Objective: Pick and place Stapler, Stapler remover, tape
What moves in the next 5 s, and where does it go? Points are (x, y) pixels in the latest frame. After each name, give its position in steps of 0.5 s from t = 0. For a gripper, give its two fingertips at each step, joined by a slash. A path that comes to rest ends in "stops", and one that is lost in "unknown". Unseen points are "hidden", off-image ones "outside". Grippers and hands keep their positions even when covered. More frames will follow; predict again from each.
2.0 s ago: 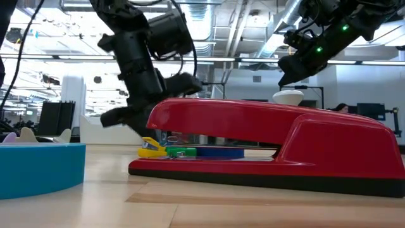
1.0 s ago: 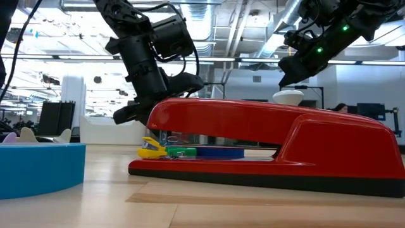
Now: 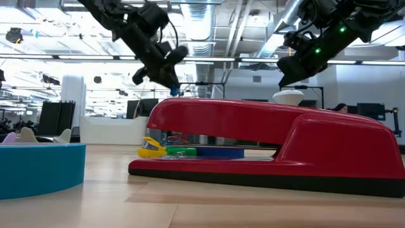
robot's left gripper: (176, 89)/(179, 88) (184, 114)/(187, 114) (182, 122)/(185, 122) (180, 122)/(186, 121) (195, 100)/(195, 100) (197, 60)/(197, 59) (196, 70)/(195, 65) (191, 118)/(189, 117) (186, 144)/(183, 145) (177, 154)/(176, 155) (178, 154)/(178, 154)

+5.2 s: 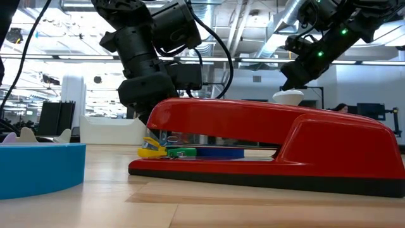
robot's left gripper: (179, 153)/(178, 153) (192, 98)/(193, 98) (185, 69)/(186, 69) (181, 105)/(182, 105) (178, 126)/(180, 127) (177, 127)/(180, 127) (176, 126)/(181, 127) (188, 97)/(188, 97) (165, 77)/(165, 77) (169, 59)/(169, 59) (143, 71)/(143, 71)

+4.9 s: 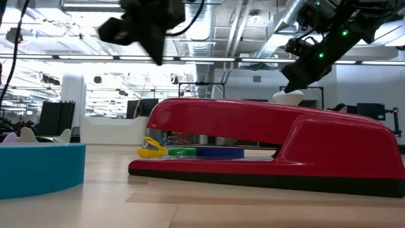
robot's left gripper: (158, 65)/(158, 65) (150, 75)/(151, 75) (140, 119)/(152, 115) (138, 148)/(152, 143) (143, 154)/(154, 149) (152, 151)/(158, 149) (185, 134)/(188, 132) (200, 113)/(202, 112) (185, 114)/(187, 114) (170, 129)/(172, 129) (169, 130)/(175, 130)

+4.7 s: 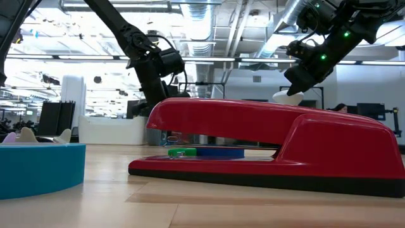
dark blue tape roll: (220, 154) (220, 154) (220, 154) (220, 154) (220, 154) (220, 154) (221, 154) (227, 149) (229, 125) (231, 101) (232, 86)
robot's left gripper: (167, 132)/(170, 132) (177, 126)/(183, 125) (187, 84)/(187, 84) (159, 42)/(159, 42) (132, 54)/(132, 54) (124, 49)/(124, 49) stops
robot's right gripper: (288, 95)/(288, 95) (288, 95)/(288, 95) (284, 92)/(284, 92) (266, 69)/(266, 69) (239, 96)/(239, 96) (222, 113)/(224, 115) (223, 149)/(229, 148) (224, 146)/(225, 145) (218, 81)/(219, 81) (228, 74)/(229, 74) (237, 106)/(238, 106)

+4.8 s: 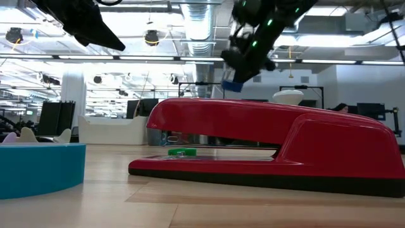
robot's right gripper: (235, 88)/(236, 88) (237, 127)/(238, 126) (231, 122)/(236, 120) (218, 64)/(221, 67) (227, 44)/(226, 49) (249, 98)/(249, 102) (310, 69)/(303, 83) outside (309, 38)/(307, 43) (298, 86)/(288, 101) (295, 135)/(287, 140)

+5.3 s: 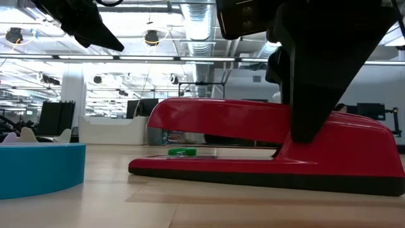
large red stapler: (273, 146) (250, 92) (228, 77) (208, 86) (188, 96) (180, 108) (182, 114) (183, 114) (184, 122) (185, 129) (185, 129)
robot's right gripper: (288, 136)/(283, 140) (273, 102)/(269, 109) (233, 42)/(237, 48) (197, 54)/(202, 54) (193, 86)/(197, 87) (181, 107)/(185, 105) (190, 117)/(194, 115) (191, 117)/(195, 116) (185, 114)/(192, 112) (191, 93)/(194, 92) (219, 81)/(218, 82)

